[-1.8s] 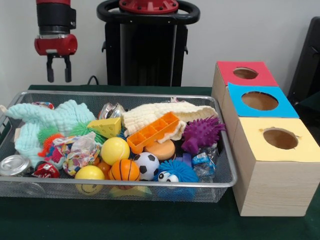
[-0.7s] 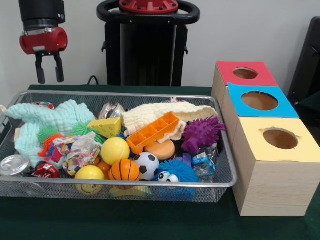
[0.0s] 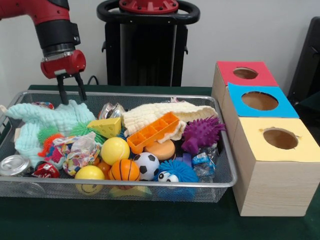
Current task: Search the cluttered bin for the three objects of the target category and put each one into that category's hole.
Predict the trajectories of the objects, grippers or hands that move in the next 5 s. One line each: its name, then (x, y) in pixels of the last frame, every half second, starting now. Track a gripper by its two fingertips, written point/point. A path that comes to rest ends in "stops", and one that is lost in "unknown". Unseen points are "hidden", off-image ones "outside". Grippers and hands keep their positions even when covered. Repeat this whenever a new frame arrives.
gripper: (81, 101)/(67, 104) (87, 104)/(74, 107) (89, 105)/(75, 108) (96, 109)/(81, 112) (74, 102)/(58, 102) (56, 97)/(41, 94) (63, 100)/(48, 97) (61, 103)/(46, 100) (63, 104)/(48, 101) (64, 103)/(48, 100) (70, 110)/(54, 107)

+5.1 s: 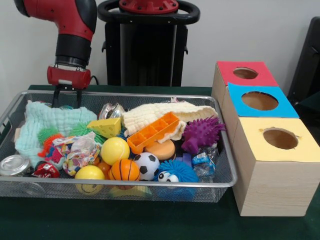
mint green cloth: (52, 130) (50, 134) (48, 137) (49, 136) (51, 130) (53, 128) (50, 131) (46, 135) stops
blue globe ball: (66, 116) (64, 117) (64, 118) (69, 111) (75, 97) (72, 87) (75, 87) (81, 115) (65, 112) stops
gripper: (71, 112)/(55, 109) (67, 127)/(51, 125) (62, 133)/(53, 133) (67, 130)/(58, 129) (73, 112)/(64, 112) (67, 100)/(58, 99) (67, 91)/(57, 90) (70, 79)/(70, 79) (100, 86)/(100, 86) (121, 97)/(119, 97) (93, 88)/(75, 87)

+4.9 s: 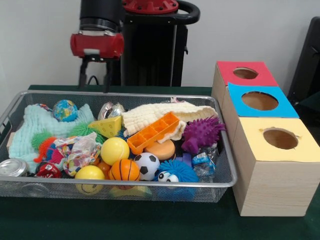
blue globe ball: (65, 112) (65, 112) (65, 112) (65, 112) (65, 112) (65, 112) (65, 112) (65, 112) (65, 112) (62, 116) (60, 118)
gripper: (97, 90)/(79, 88) (43, 76)/(27, 74) (46, 83)/(31, 81) (85, 100)/(70, 100) (99, 105)/(84, 105) (100, 105)/(84, 106) (93, 104)/(78, 105) (86, 102)/(71, 102) (84, 103)/(69, 103) (80, 107)/(66, 107) (73, 106)/(59, 106)

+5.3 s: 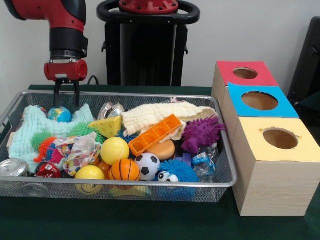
gripper: (73, 107)/(59, 107) (73, 109)/(59, 110) (79, 119)/(64, 120) (94, 128)/(79, 130) (95, 130)/(80, 132) (93, 131)/(78, 132) (78, 125)/(64, 125) (61, 121)/(61, 121) (64, 121)/(63, 121) (59, 120)/(44, 117) (41, 113)/(27, 110)

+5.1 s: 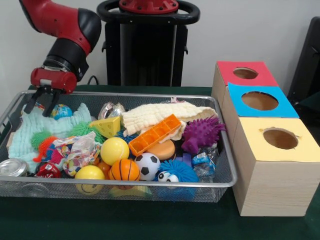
mint green cloth: (46, 136) (46, 136) (46, 136) (46, 136) (46, 136) (45, 136) (44, 138) (43, 140) stops
gripper: (42, 114)/(28, 111) (57, 119)/(43, 117) (65, 114)/(50, 111) (52, 106)/(37, 103) (60, 113)/(45, 110) (56, 125)/(42, 123) (62, 134)/(48, 133) (63, 135)/(48, 135) (56, 136)/(52, 136) (53, 136)/(53, 136) (59, 136)/(59, 136)

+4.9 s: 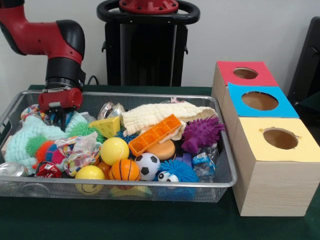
mint green cloth: (42, 143) (45, 141) (50, 134) (61, 119) (69, 100) (58, 93) (75, 92) (90, 78) (96, 65) (119, 56) (139, 50)
gripper: (57, 136)/(57, 136) (72, 133)/(72, 133) (76, 116)/(76, 116) (81, 92)/(81, 92) (79, 70)/(79, 70) (59, 56)/(59, 56) (74, 39)/(74, 39) (87, 13)/(87, 13) outside outside outside

